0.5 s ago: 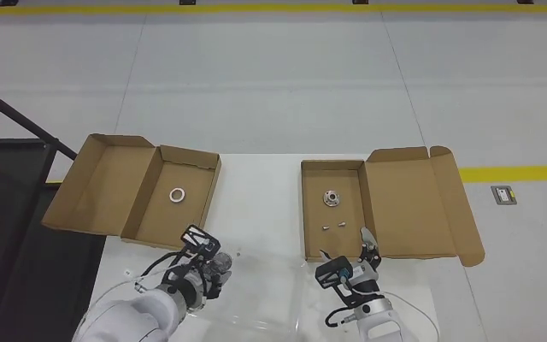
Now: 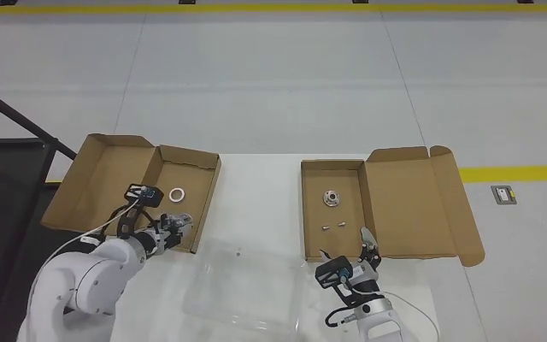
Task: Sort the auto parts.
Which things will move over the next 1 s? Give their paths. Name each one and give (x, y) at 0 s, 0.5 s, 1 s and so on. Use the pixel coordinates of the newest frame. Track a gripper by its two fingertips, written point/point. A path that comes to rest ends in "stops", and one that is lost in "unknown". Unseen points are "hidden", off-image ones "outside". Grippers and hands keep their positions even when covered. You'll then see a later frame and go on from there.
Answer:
robot's left gripper: (170, 222)/(191, 225) (175, 224)/(195, 226) (170, 211)/(189, 209)

